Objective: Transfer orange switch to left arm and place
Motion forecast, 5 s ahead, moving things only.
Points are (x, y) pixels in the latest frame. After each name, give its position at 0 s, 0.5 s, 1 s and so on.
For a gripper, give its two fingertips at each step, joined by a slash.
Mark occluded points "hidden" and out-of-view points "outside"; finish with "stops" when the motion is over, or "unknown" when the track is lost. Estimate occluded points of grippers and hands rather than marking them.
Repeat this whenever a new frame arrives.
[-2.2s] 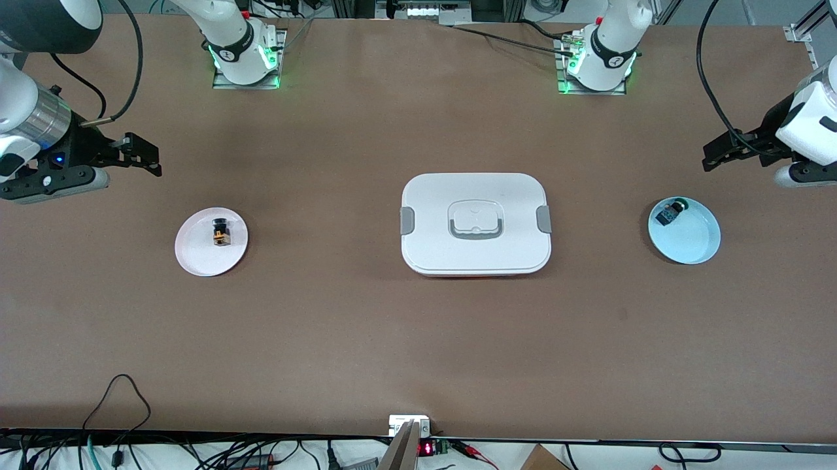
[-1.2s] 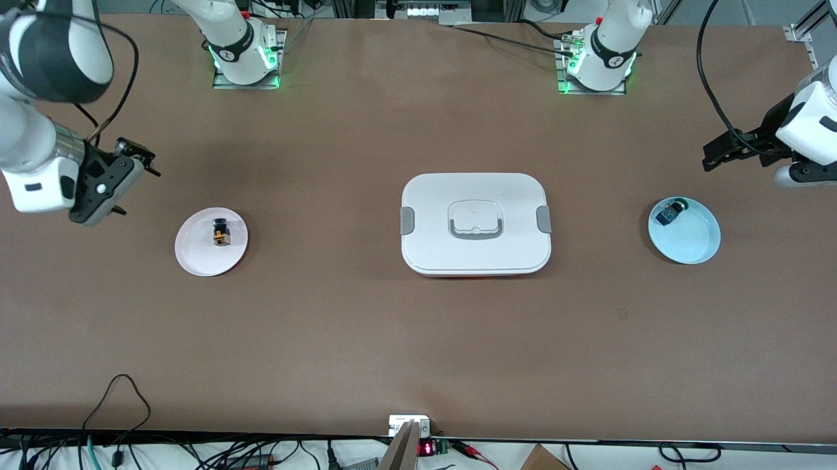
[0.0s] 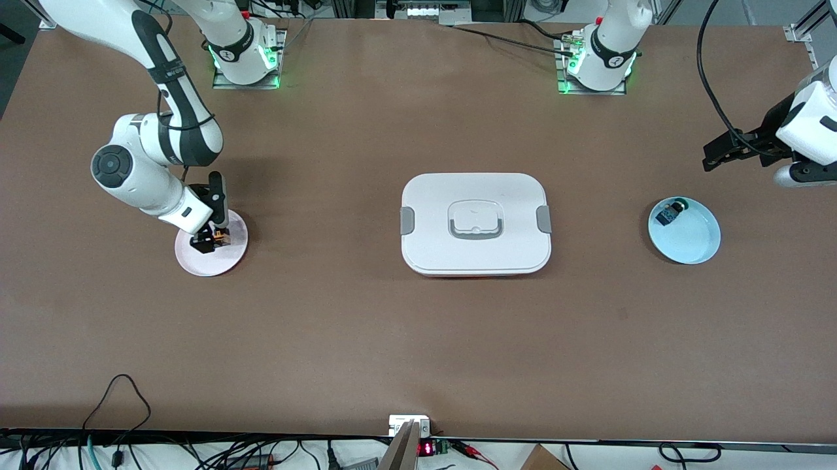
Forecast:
orange and black switch: (221, 231) (221, 231) (221, 231) (221, 231) (221, 231) (221, 231) (232, 226) (290, 210) (372, 192) (439, 177) (476, 168)
robot's left gripper: (706, 167)/(758, 163) (706, 167)/(758, 163) (706, 167)/(758, 163) (706, 167)/(758, 163) (706, 167)/(758, 163) (706, 167)/(758, 163) (706, 167)/(758, 163) (706, 167)/(759, 163) (706, 167)/(759, 163) (691, 161)/(740, 158) (612, 157)/(647, 161)
robot's right gripper: (217, 245)/(214, 213) (222, 244)/(218, 214) (223, 246)/(219, 215) (221, 247)/(217, 216) (220, 246)/(218, 217) (221, 245)/(219, 222) (221, 242)/(220, 217) (289, 228)/(292, 197) (378, 210)/(386, 176) (444, 200)/(456, 162) (479, 181)/(491, 141)

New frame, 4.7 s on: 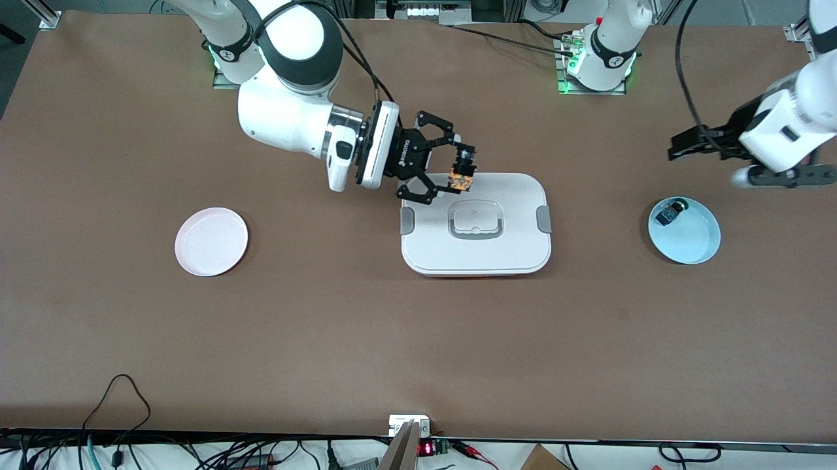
orange and black switch: (462, 172) (481, 166) (481, 170) (481, 170) (481, 170) (480, 170) (480, 169) (480, 168) (480, 168) (484, 163) (490, 161)
robot's left gripper: (670, 156)/(717, 156) (602, 156)/(630, 160) (583, 175)/(595, 171) (551, 198)/(559, 182) (491, 205)/(498, 185) (475, 195)/(483, 176) (466, 184)/(473, 168) (463, 178)/(466, 172) (464, 178)/(467, 172) (468, 180)/(470, 174) (472, 179)/(474, 173)
robot's right gripper: (462, 190)/(473, 152) (480, 183)/(492, 143) (481, 185)/(492, 145) (481, 185)/(493, 145) (481, 186)/(492, 146) (480, 186)/(492, 146) (480, 186)/(492, 146) (479, 187)/(491, 147) (480, 187)/(492, 147) (464, 201)/(480, 149) (380, 231)/(390, 176)

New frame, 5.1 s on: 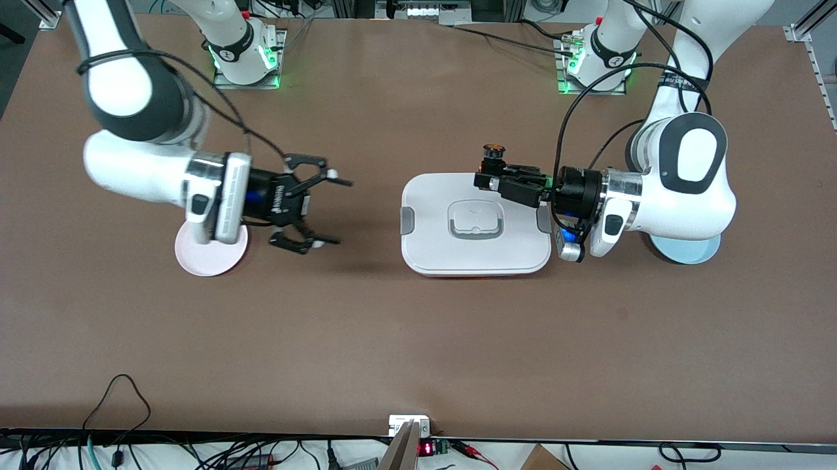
orange and black switch: (492, 161) (498, 164) (515, 168) (549, 177) (589, 190) (616, 196) hidden hidden hidden hidden hidden
robot's left gripper: (475, 179)/(476, 174) (480, 178)/(484, 176) (496, 179)/(503, 182) (530, 182)/(539, 188) (570, 192)/(580, 200) (620, 203)/(629, 213) (659, 230)/(667, 242) (678, 239)/(684, 251) (684, 238)/(688, 251) stops
robot's right gripper: (342, 239)/(353, 187) (237, 242)/(251, 197) (125, 216)/(156, 187) (95, 190)/(139, 172) (98, 177)/(147, 168) (89, 184)/(140, 176) (91, 192)/(143, 184) (91, 212)/(144, 204) (88, 202)/(139, 195) stops

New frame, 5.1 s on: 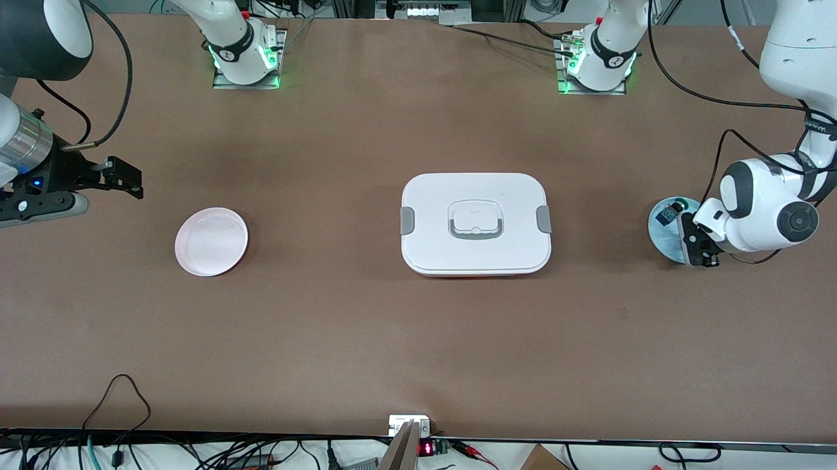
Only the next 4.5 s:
robot's left gripper: (684, 237)/(687, 249) (684, 233)/(688, 253) (697, 219)/(702, 254) (739, 199)/(753, 237) (727, 193)/(754, 228) (710, 200)/(746, 230) (685, 194)/(731, 213) (686, 202)/(736, 209) (695, 225)/(748, 224) (679, 193)/(732, 192)

